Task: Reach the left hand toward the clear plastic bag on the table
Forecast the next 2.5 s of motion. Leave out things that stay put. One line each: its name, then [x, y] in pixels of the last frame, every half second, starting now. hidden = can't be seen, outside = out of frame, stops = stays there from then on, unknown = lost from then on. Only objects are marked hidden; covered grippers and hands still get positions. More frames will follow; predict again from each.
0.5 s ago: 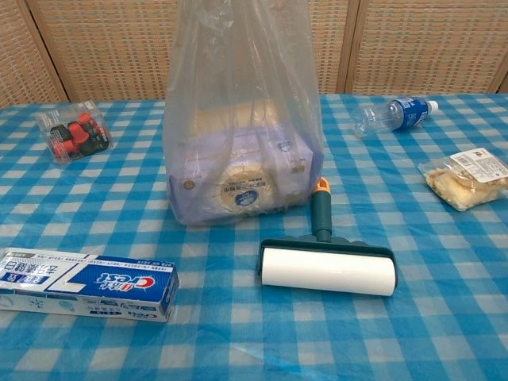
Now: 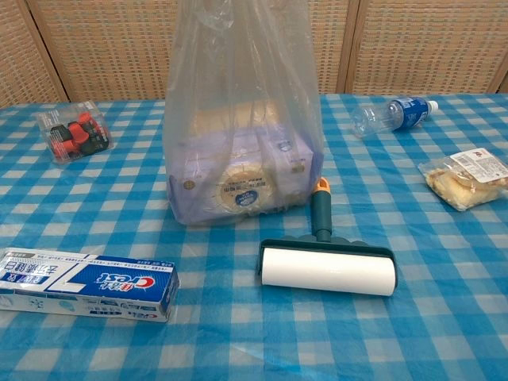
clear plastic bag holding purple wipes pack: [243, 116] [243, 116] [243, 116] [251, 117] [266, 121] [260, 129]

